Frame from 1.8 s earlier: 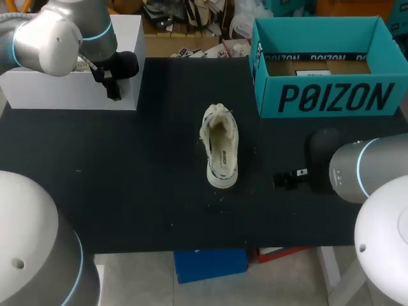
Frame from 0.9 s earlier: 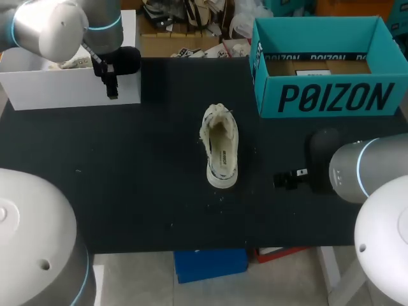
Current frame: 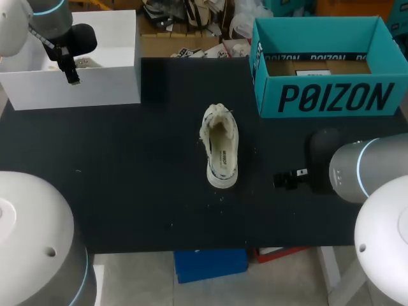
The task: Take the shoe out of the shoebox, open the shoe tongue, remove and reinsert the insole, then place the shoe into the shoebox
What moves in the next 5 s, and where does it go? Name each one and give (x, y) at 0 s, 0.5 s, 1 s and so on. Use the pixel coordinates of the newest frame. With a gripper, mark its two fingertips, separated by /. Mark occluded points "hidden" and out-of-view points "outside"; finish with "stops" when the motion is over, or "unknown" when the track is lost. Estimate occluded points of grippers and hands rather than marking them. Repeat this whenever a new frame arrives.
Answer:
white shoebox: (70, 60) (70, 59) (71, 57) (71, 57) (71, 57) (71, 57) (71, 57) (73, 58) (75, 64) (71, 72) (65, 76)
cream and black sneaker: (76, 76) (77, 74) (77, 72) (77, 72) (77, 72) (77, 72) (77, 72) (80, 73) (82, 80) (77, 89) (72, 93)
robot's left gripper: (74, 73)/(77, 83) (58, 72)/(61, 81) (61, 72)/(64, 81) (64, 59)/(66, 70) (59, 56)/(58, 66) (65, 59)/(61, 70) (67, 70)/(64, 78) (73, 81)/(72, 81) (76, 90)/(76, 90) (69, 100)/(69, 100) (61, 105)/(61, 105)

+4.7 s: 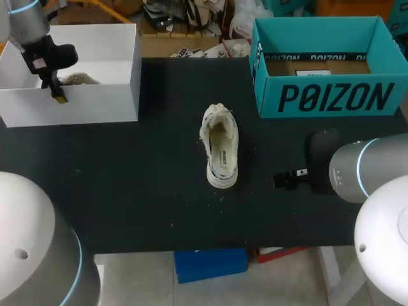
robot's left gripper: (65, 103)/(65, 103) (61, 105)/(61, 106) (69, 89)/(66, 105) (89, 76)/(88, 100) (100, 78)/(101, 103) (120, 89)/(135, 106) (130, 90)/(157, 98) (136, 102)/(164, 110) (129, 100)/(153, 111) (147, 116)/(161, 135) (158, 107)/(157, 125)

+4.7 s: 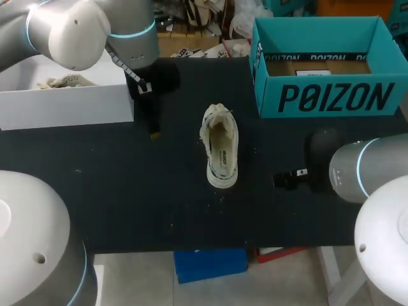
robot's left gripper: (150, 115)/(157, 137) (168, 103)/(165, 114) (193, 107)/(193, 107) (213, 112)/(213, 112) (214, 129)/(214, 129) (188, 114)/(186, 116) (190, 121)/(165, 131) (198, 133)/(177, 134) (205, 132)/(185, 132) (207, 141)/(192, 142) (213, 145)/(201, 146)

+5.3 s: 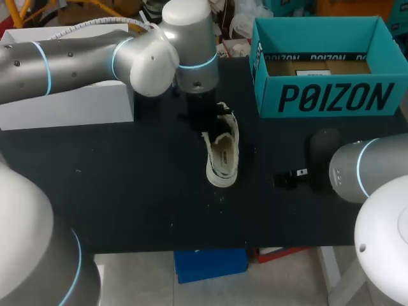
cream and black sneaker: (222, 145) (214, 119) (166, 68) (101, 52) (65, 50) (58, 59) (60, 67) (62, 74) (61, 66) (53, 49) (48, 38)
robot's left gripper: (211, 142)/(210, 143) (201, 116)/(200, 117) (158, 68)/(158, 69) (94, 51)/(93, 52) (57, 60)/(57, 61) (59, 66)/(58, 67) (62, 80)/(61, 81) (64, 91)/(64, 92) (63, 78)/(63, 78) (52, 55)/(52, 56) (48, 46)/(48, 46)

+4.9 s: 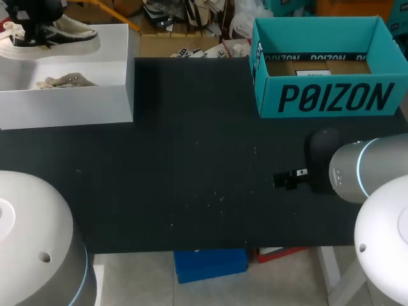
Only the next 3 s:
cream and black sneaker: (47, 38) (52, 38) (61, 44) (65, 51) (69, 58) (71, 68) (71, 71)
robot's left gripper: (48, 47)/(47, 47) (53, 46)/(53, 46) (62, 51)/(62, 51) (65, 57)/(65, 57) (69, 65)/(68, 65) (71, 63)/(69, 72) (73, 47)/(70, 59)

